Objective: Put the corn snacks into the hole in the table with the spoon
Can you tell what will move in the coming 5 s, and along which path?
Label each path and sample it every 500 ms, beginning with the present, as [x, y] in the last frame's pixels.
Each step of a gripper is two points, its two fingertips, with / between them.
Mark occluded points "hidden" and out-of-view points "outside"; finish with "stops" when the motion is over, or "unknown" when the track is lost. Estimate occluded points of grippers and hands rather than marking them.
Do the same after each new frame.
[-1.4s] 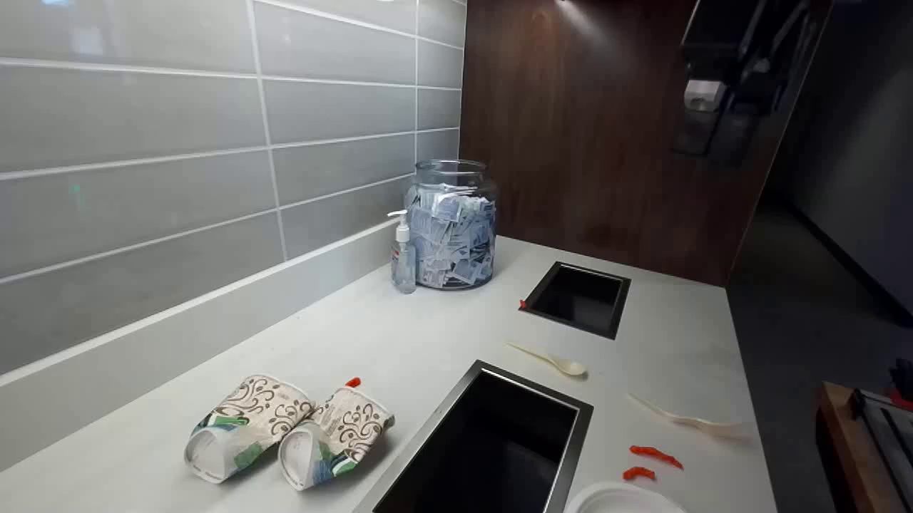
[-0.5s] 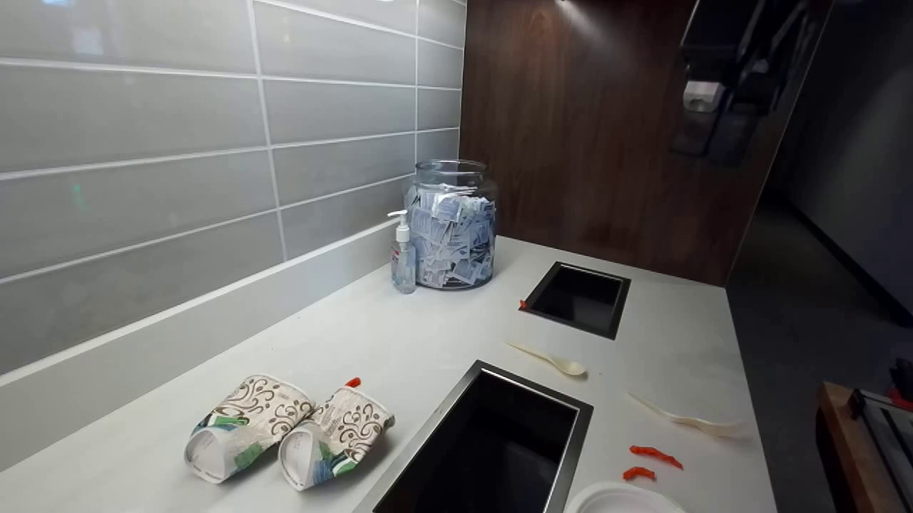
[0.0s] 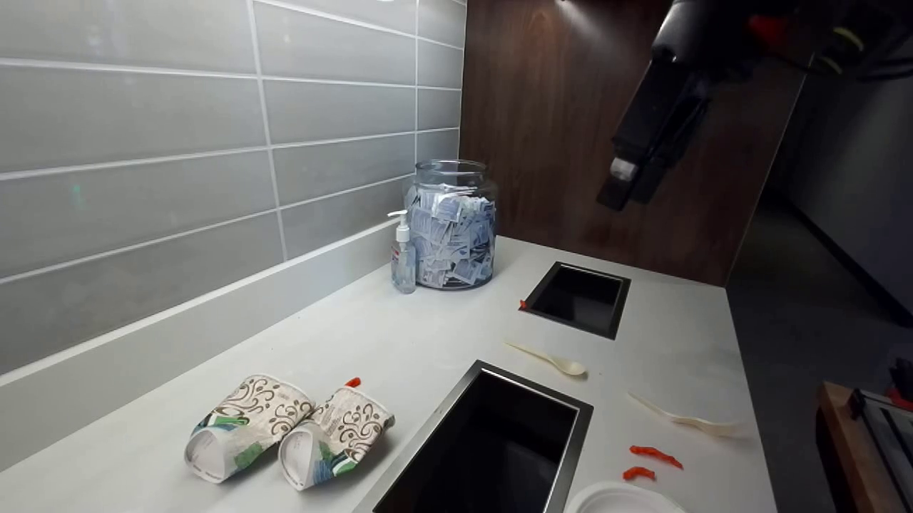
gripper: [634, 201]/[608, 208] [619, 224]/[598, 227] [619, 223]/[598, 227] [618, 221]/[601, 245] [615, 260]/[600, 291] [617, 275]/[603, 307] [604, 285]/[589, 316] [579, 318]/[562, 350] [563, 322]/[545, 352] [562, 322]/[544, 351] [551, 323]/[530, 350]

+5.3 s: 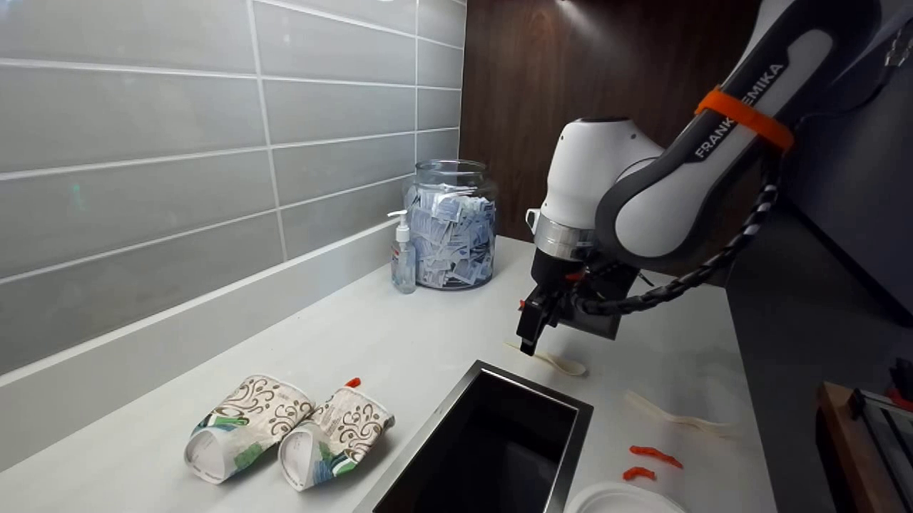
cream plastic spoon: [551, 361] [551, 361] [551, 361] [550, 361] [545, 362] [535, 368] [524, 370] [525, 374] [542, 393] [600, 409] [635, 425]
gripper: [548, 326]/[527, 353] [545, 331]/[523, 358] [541, 336]/[520, 363] [530, 349]/[521, 362] [525, 351]/[521, 355] [517, 359]/[513, 361] [505, 365]/[503, 367] [505, 365]/[504, 366] [510, 395]/[513, 397] [591, 415]/[600, 417] [621, 431]/[632, 434]

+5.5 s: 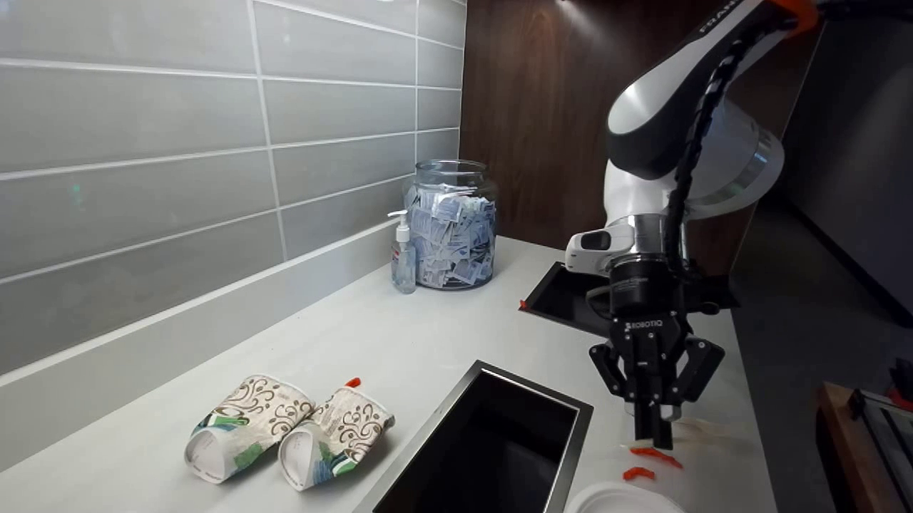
cream plastic spoon: [660, 440] [699, 465] [706, 474] [690, 476] [665, 476] [641, 476] [620, 473] [600, 471] [583, 468] [566, 466] [591, 468]
short red corn snack: [639, 473] [639, 473] [639, 473] [637, 472] [633, 470] [629, 468] [611, 464] [592, 461] hidden hidden hidden
gripper: [649, 447]/[662, 449] [709, 483]/[725, 484] [715, 502]/[731, 502] [701, 511]/[717, 512] [667, 512]/outside [642, 503]/[656, 505] [617, 491]/[630, 493] [598, 484]/[611, 487] [577, 483]/[589, 486] [557, 480]/[569, 483] [566, 481]/[578, 485]

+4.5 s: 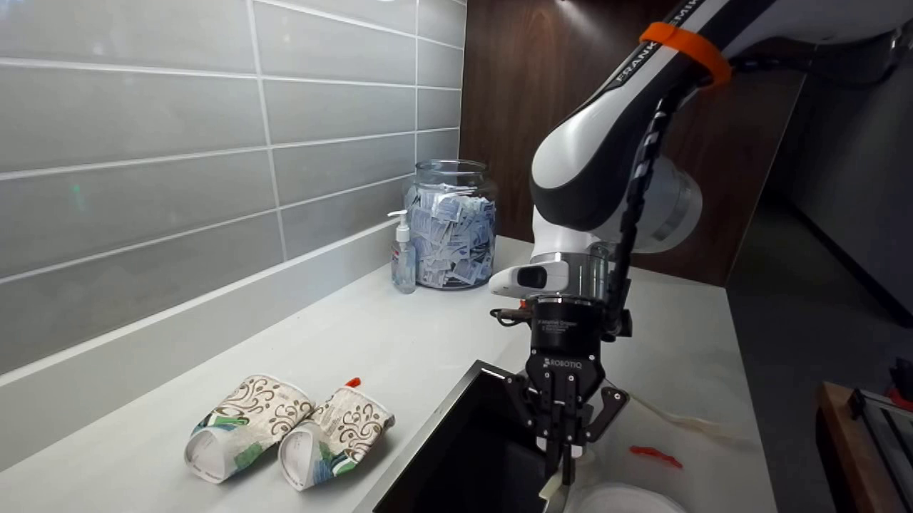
cream plastic spoon: [565, 466] [592, 468] [623, 469] [666, 461] [697, 457] [715, 462] [708, 465] [702, 469] [691, 472] [675, 473] [660, 469]
long red corn snack: [656, 456] [656, 456] [656, 456] [656, 456] [656, 456] [656, 456] [655, 455] [654, 455] [648, 453] [635, 450] [622, 451]
gripper: [556, 480]/[568, 483] [569, 482]/[581, 485] [616, 487]/[630, 490] [668, 477]/[682, 480] [699, 474]/[713, 475] [719, 480]/[734, 480] [718, 487]/[732, 487] [714, 493]/[728, 492] [694, 495]/[708, 494] [678, 495]/[691, 494] [664, 490]/[677, 489]

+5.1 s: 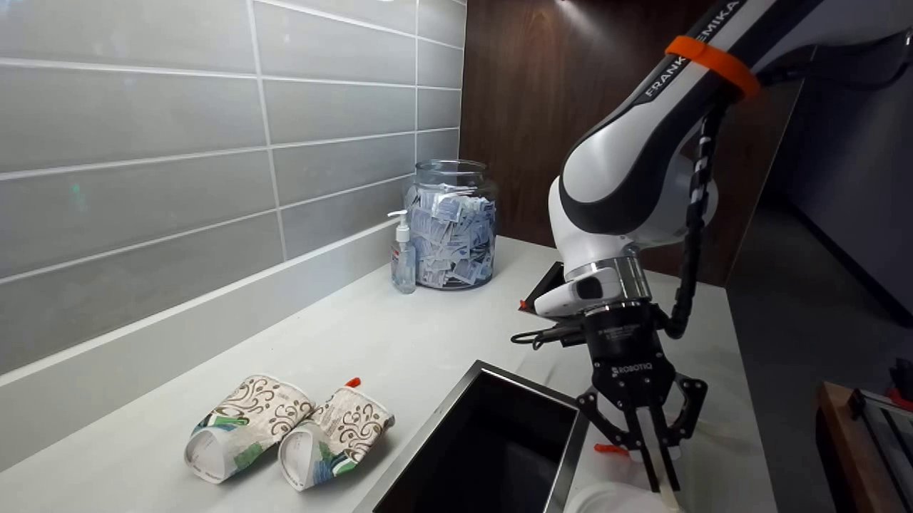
cream plastic spoon: [656, 467] [644, 468] [629, 468] [611, 466] [593, 460] [575, 451] [558, 442] [546, 429] [539, 413] [520, 382] [505, 354]
long red corn snack: [619, 452] [608, 449] [595, 447] hidden hidden hidden hidden hidden hidden hidden hidden
gripper: [661, 489]/[674, 488] [649, 492]/[662, 491] [633, 492]/[646, 491] [615, 491]/[628, 490] [594, 480]/[606, 480] [580, 473]/[592, 472] [561, 461]/[573, 462] [530, 429]/[540, 432] [526, 418]/[536, 422] [514, 405]/[523, 409] [483, 351]/[487, 356]

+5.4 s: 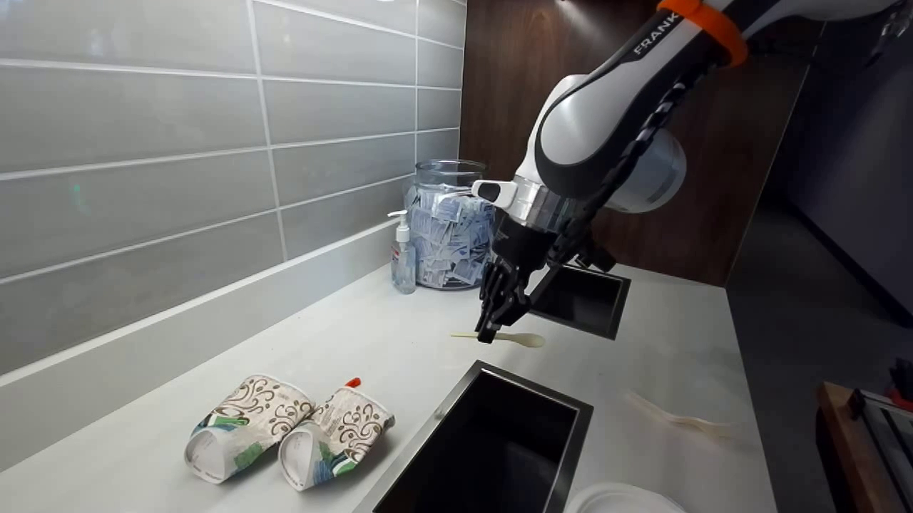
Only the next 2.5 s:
cream plastic spoon: [501, 338] [515, 326] [526, 329] [528, 337] [529, 346] [529, 356]
gripper: [481, 337]/[484, 342] [495, 323]/[496, 328] [509, 325]/[509, 328] [517, 330]/[513, 340] [522, 309]/[510, 331] [522, 292]/[509, 316]

